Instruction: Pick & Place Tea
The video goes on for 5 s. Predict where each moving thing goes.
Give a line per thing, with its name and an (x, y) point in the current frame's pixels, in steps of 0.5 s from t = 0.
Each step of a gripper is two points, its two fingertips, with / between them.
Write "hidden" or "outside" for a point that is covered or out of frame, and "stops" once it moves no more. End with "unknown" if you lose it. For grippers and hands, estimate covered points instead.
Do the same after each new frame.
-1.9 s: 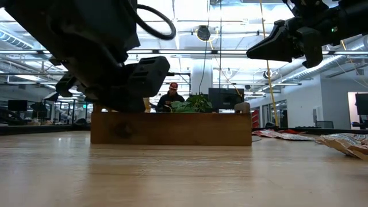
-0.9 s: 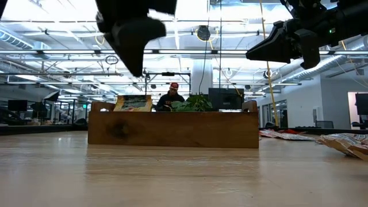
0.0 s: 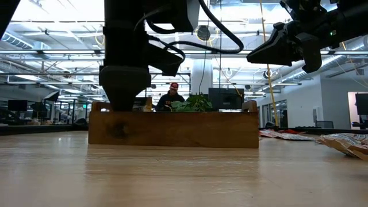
robot's left gripper: (128, 127)/(128, 127) (150, 75)/(151, 75) (131, 56)/(131, 54) (96, 58)/(96, 57) (95, 56)/(95, 56) stops
robot's right gripper: (244, 62)/(244, 61) (245, 63)/(244, 62) (245, 62)/(244, 61) (248, 52)/(247, 52) (265, 28)/(262, 31) outside outside (268, 9)/(265, 12) (260, 3)/(257, 7) (252, 4)/(249, 7) (246, 12)/(244, 14)

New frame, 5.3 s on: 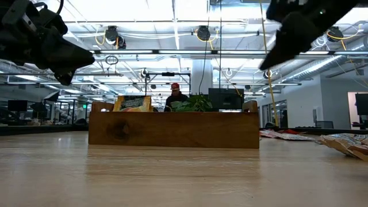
beige vanilla cinnamon tea packet: (358, 140) (358, 140) (358, 140) (357, 141) (287, 87) (223, 73) (174, 94) (168, 98) (168, 119) stops
robot's right gripper: (257, 71)/(258, 72) (341, 124)/(354, 128) (347, 144)/(361, 149) (354, 148)/(357, 149) (280, 97)/(280, 97) (213, 71)/(213, 71) (182, 101)/(182, 101) (178, 104)/(178, 104) (175, 101)/(178, 101) (180, 105)/(175, 100) (168, 93)/(162, 88)

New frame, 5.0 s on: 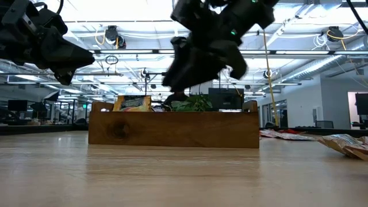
wooden box: (173, 128) (177, 128) (177, 128) (179, 128) (185, 127) (190, 127) (195, 127) (194, 127) stops
yellow mango tea packet: (132, 114) (133, 114) (133, 114) (135, 114) (140, 114) (143, 114) stops
robot's right gripper: (168, 93)/(162, 88) (162, 122)/(153, 112) (164, 123)/(157, 114) (168, 124)/(167, 123) (187, 114)/(187, 114) (192, 124)/(192, 124) (196, 138)/(196, 138) (184, 132)/(184, 132) (177, 110)/(175, 107) (189, 133)/(185, 127) (195, 142)/(195, 141)

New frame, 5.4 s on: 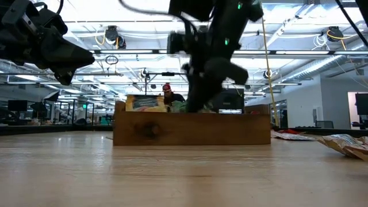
beige vanilla cinnamon tea packet: (193, 120) (192, 83) (191, 53) (191, 56) (191, 59) (190, 66) (188, 71) (188, 70) (188, 69) (186, 68) (176, 60)
robot's left gripper: (96, 57)/(94, 54) (96, 57)/(94, 54) (97, 41)/(95, 35) (98, 39)/(96, 33) (103, 54)/(103, 51) (118, 41)/(118, 36) (176, 48)/(178, 46) (176, 67)/(180, 60) (177, 71)/(184, 58) (185, 61)/(185, 61) (179, 38)/(179, 38)
robot's right gripper: (187, 118)/(187, 118) (178, 75)/(178, 75) (192, 56)/(192, 56) (190, 62)/(190, 62) (191, 64)/(191, 64) (191, 68)/(191, 68) (188, 74)/(188, 74) (188, 72)/(188, 72) (188, 71)/(188, 71) (188, 73)/(188, 73) (191, 86)/(191, 86)

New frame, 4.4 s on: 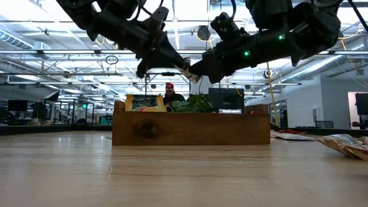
beige vanilla cinnamon tea packet: (187, 70) (178, 60) (169, 62) (185, 89) (188, 110) (188, 113) stops
shiny tan tea packet: (296, 137) (296, 137) (296, 137) (296, 137) (296, 137) (296, 137) (296, 137) (296, 137) (298, 137) (309, 137) (319, 137)
robot's left gripper: (183, 66)/(185, 62) (179, 47)/(180, 47) (171, 48)/(171, 48) (193, 72)/(193, 72) (194, 97)/(194, 97) (194, 100)/(194, 100) (196, 97)/(197, 97) (197, 79)/(198, 79) (192, 40)/(192, 38) (195, 39)/(195, 37) (212, 15)/(214, 12)
robot's right gripper: (188, 72)/(188, 72) (189, 77)/(189, 77) (202, 73)/(202, 73) (222, 59)/(222, 59) (227, 61)/(227, 61) (229, 65)/(229, 65) (229, 65)/(229, 65) (229, 65)/(229, 65) (235, 100)/(235, 99) (277, 123)/(280, 123) (280, 141)/(280, 141)

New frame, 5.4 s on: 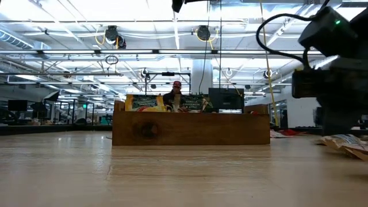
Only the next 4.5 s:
shiny tan tea packet: (328, 137) (323, 136) (318, 136) (318, 136) (318, 136) (325, 134) (329, 133) (332, 135) (337, 140) hidden
robot's left gripper: outside outside (218, 13)/(219, 10) (184, 27)/(184, 24) (182, 31)/(182, 28) stops
robot's right gripper: (324, 151)/(324, 151) (292, 102)/(292, 102) (325, 105)/(325, 105) (334, 134)/(334, 134) (272, 127)/(272, 127) (303, 128)/(303, 128) (336, 152)/(336, 152) (258, 92)/(258, 92) (363, 145)/(363, 145) (293, 139)/(293, 139)

